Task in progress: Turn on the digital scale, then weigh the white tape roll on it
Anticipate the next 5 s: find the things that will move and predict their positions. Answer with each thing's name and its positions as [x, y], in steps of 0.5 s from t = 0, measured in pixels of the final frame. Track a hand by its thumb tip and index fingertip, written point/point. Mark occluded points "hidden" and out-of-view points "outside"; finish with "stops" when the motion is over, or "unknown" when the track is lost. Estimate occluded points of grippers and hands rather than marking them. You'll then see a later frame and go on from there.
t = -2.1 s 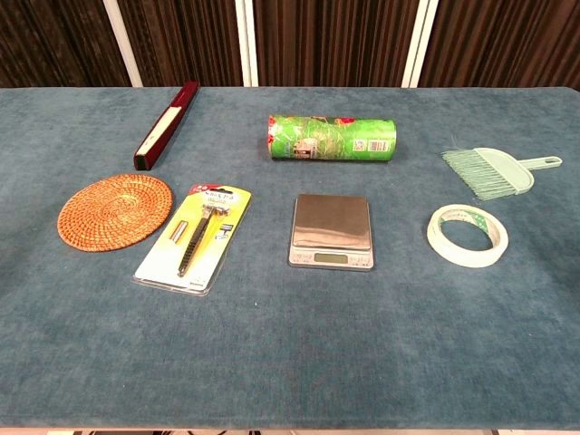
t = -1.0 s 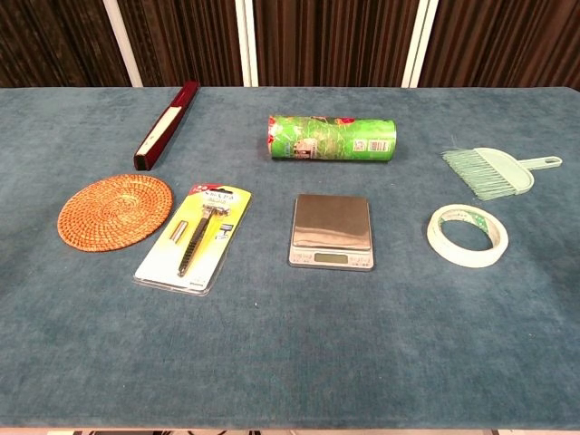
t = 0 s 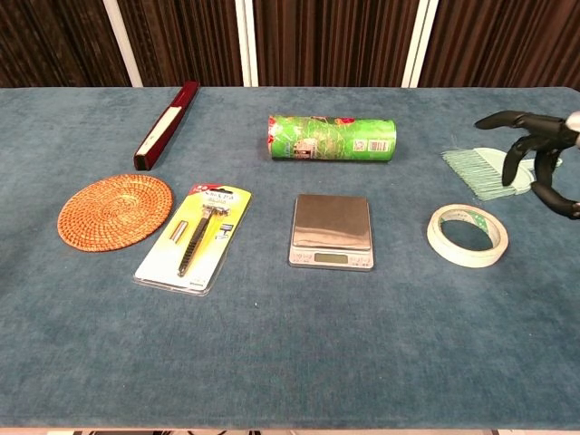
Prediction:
five-fingered robot hand: [533, 185]/[476, 125] [446, 192]/[376, 160] [387, 218]/[323, 199] [373, 242]/[310, 227] [364, 258]/[302, 245] [355, 259]/[296, 247] [352, 259]/[294, 249] [350, 260]/[293, 252] [349, 262]/[293, 254] stops

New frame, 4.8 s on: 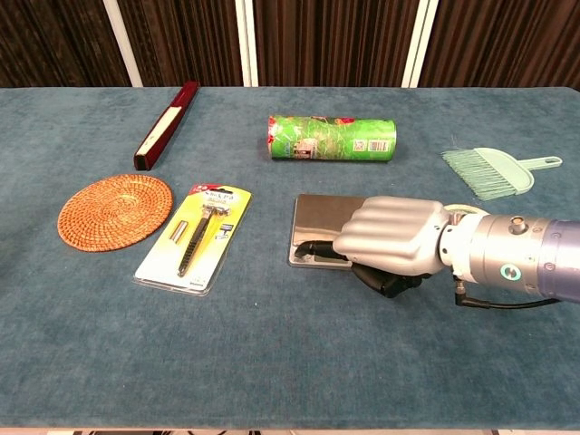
five-fingered robot hand: [353, 264]/[296, 256] [353, 264]/[296, 256] [350, 264]/[296, 256] [350, 264]/[295, 256] [348, 264]/[295, 256] [346, 240]/[299, 236] [376, 220]/[314, 163] [448, 206]/[393, 135] [466, 250]/[411, 178] [466, 269]/[413, 201] [474, 268]/[422, 203]

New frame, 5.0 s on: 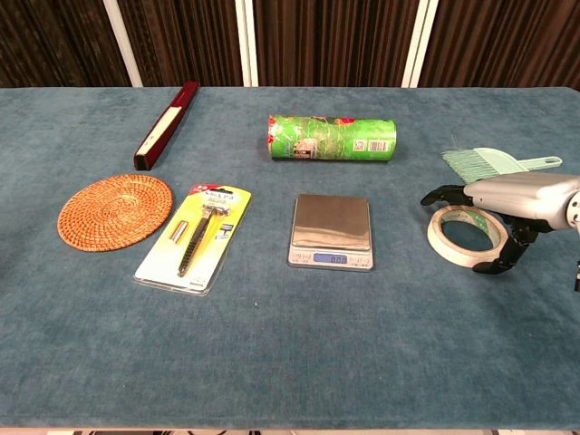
white tape roll: [468, 236] [469, 237] [463, 231] [400, 206] [345, 218] [333, 218] [337, 215] stops
five-fingered robot hand: [474, 268]/[422, 203] [472, 266]/[427, 213] [468, 260]/[424, 210] [406, 234]/[362, 188] [351, 245]/[308, 201] [336, 246]/[296, 202] [339, 243]/[298, 201] [341, 242]/[299, 198] [343, 241]/[297, 194] [371, 227]/[314, 165] [466, 185]/[398, 101]

